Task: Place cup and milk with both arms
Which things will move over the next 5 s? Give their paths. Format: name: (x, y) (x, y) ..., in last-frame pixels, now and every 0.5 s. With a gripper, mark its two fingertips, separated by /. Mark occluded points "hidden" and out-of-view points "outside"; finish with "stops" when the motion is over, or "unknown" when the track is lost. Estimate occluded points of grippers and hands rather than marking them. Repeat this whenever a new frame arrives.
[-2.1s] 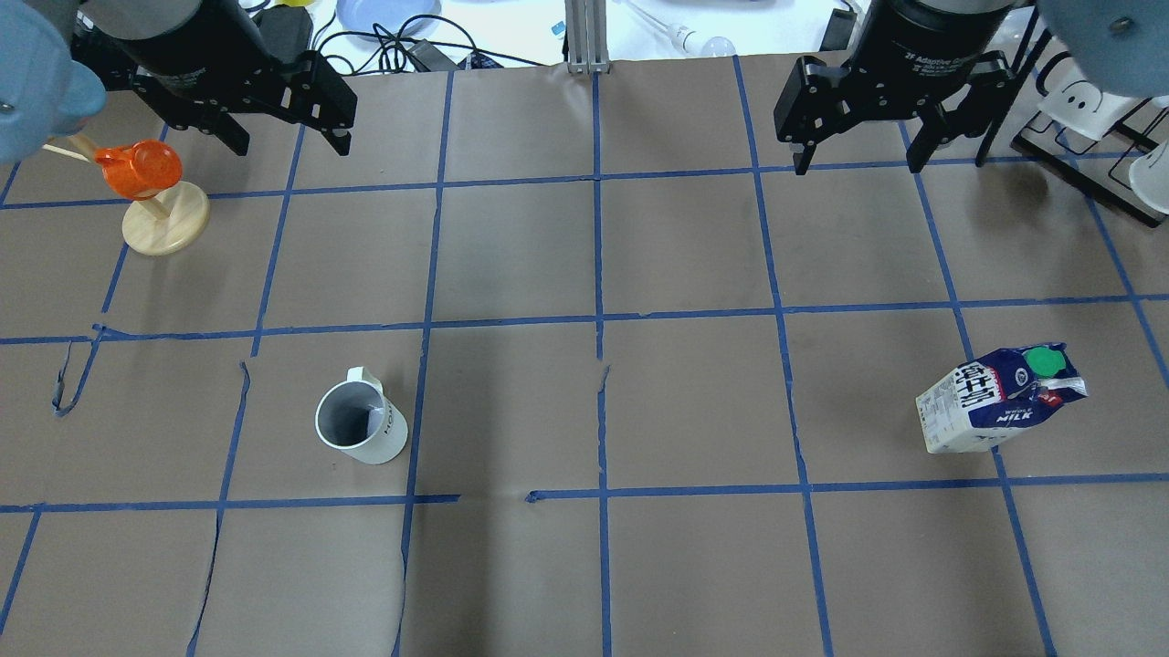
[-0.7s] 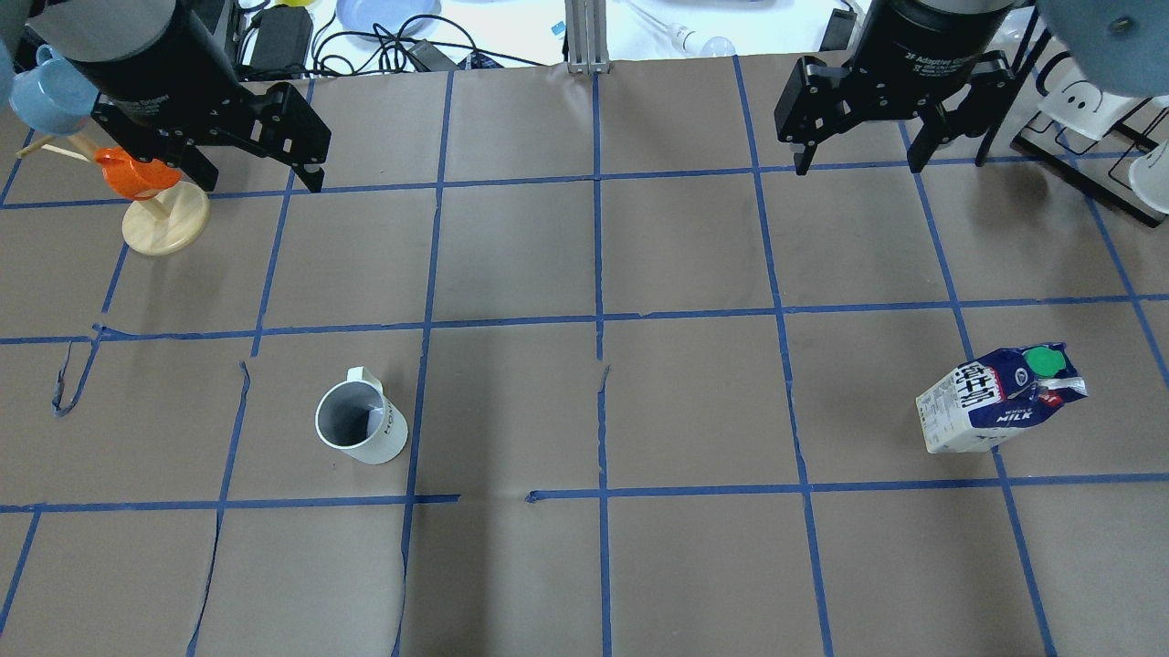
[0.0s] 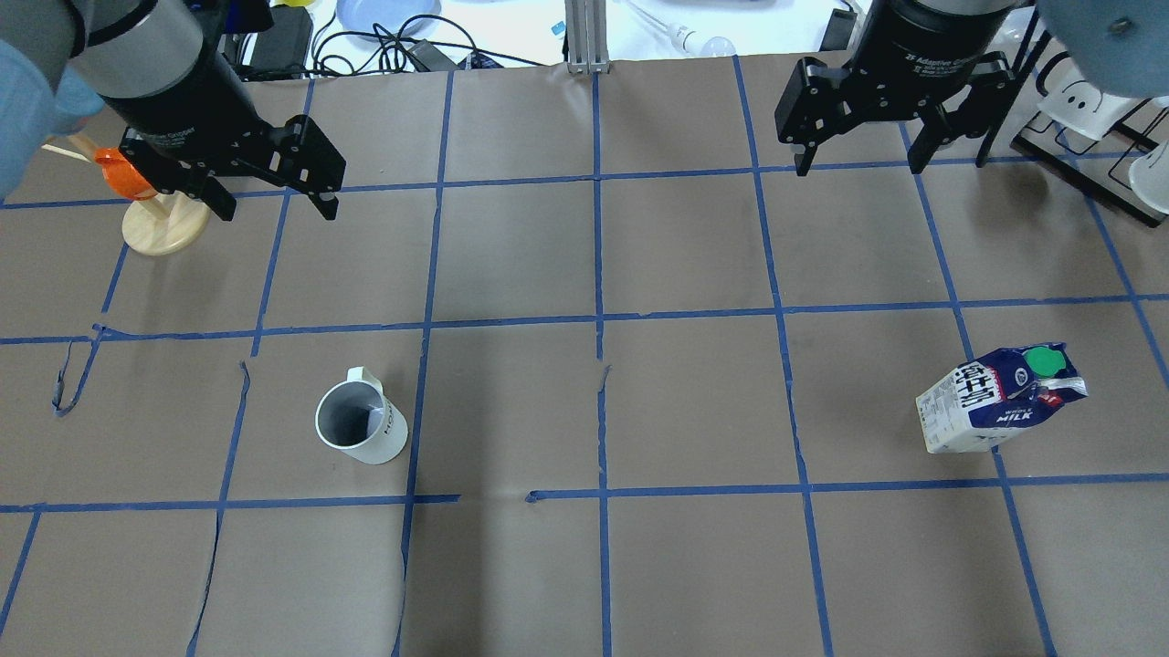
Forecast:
white mug: (362, 418) (362, 418) (362, 418) (375, 398) (393, 369) (426, 335) (533, 280) (582, 248) (587, 224) stops
robot's left gripper: (235, 214)/(329, 212) (254, 281)/(340, 277) (270, 383)/(341, 379) (295, 425)/(358, 420) (344, 417)/(354, 416) (392, 346)/(396, 346) (506, 281)/(509, 280) (559, 261)/(562, 260) (556, 234)/(559, 233) (555, 238)/(559, 237) (485, 227)/(539, 217)

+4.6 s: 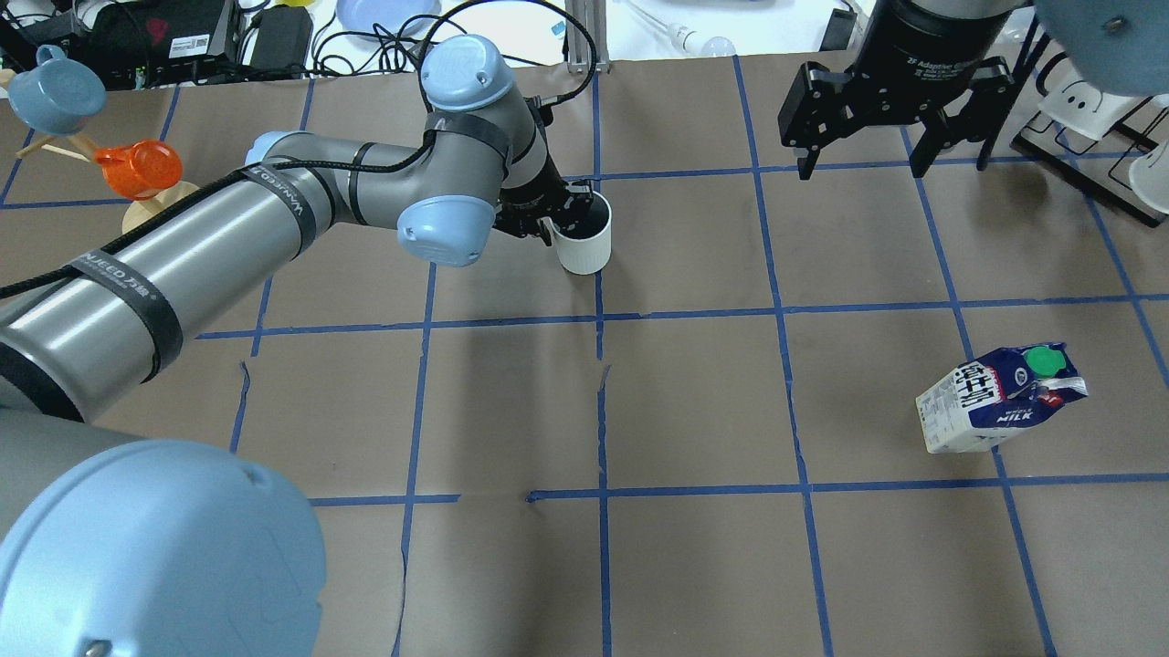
blue and white milk carton: (997, 398) (997, 398) (997, 398) (997, 398) (997, 398) (997, 398) (997, 398) (1008, 396) (972, 334) (906, 232) (816, 199)
robot's left gripper: (552, 236)/(561, 233) (459, 222)/(522, 212) (288, 194)/(368, 190) (231, 196)/(326, 190) (249, 197)/(343, 188) (248, 193)/(342, 184) stops
robot's right gripper: (807, 170)/(910, 169) (808, 171)/(911, 170) (867, 181)/(969, 176) (996, 230)/(1093, 219) (1017, 314)/(1103, 305) (1009, 371)/(1089, 361) (1005, 386)/(1073, 379) (1023, 383)/(1056, 379) (1021, 330)/(1056, 327) (925, 210)/(958, 206) (774, 171)/(805, 169)

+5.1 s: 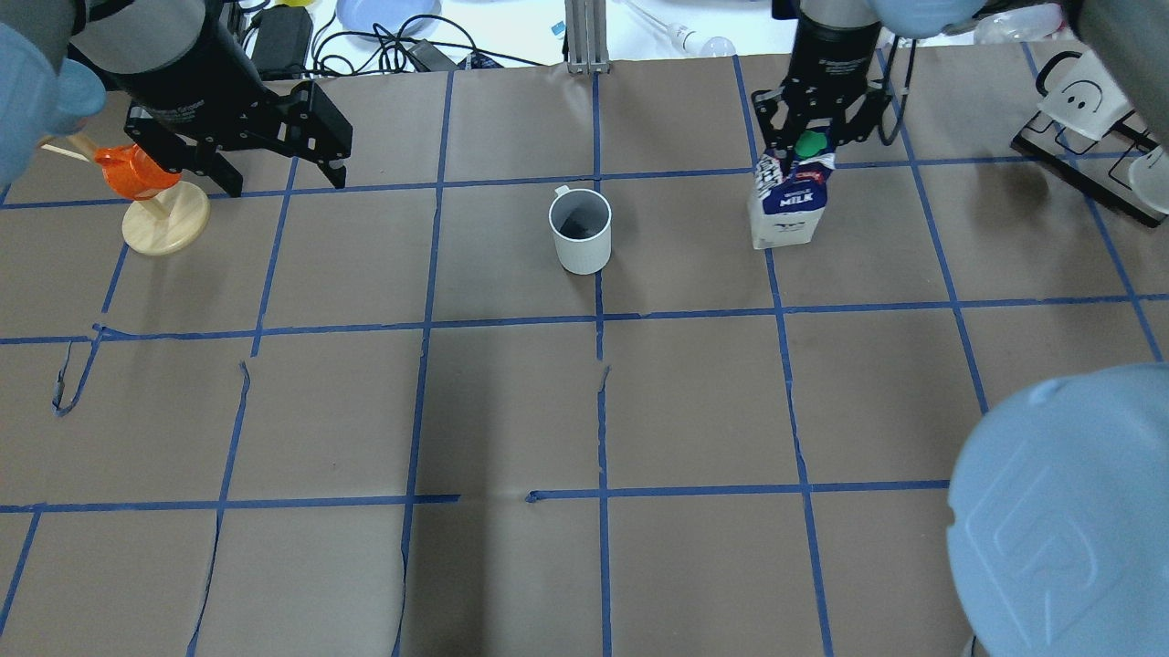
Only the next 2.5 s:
blue and white milk carton: (789, 193) (737, 204) (684, 215) (653, 220) stops
robot's right gripper: (738, 176)/(769, 176) (665, 198)/(695, 201) (645, 198)/(674, 202) (642, 196)/(688, 202) (659, 142)/(743, 150) (713, 170)/(813, 173)

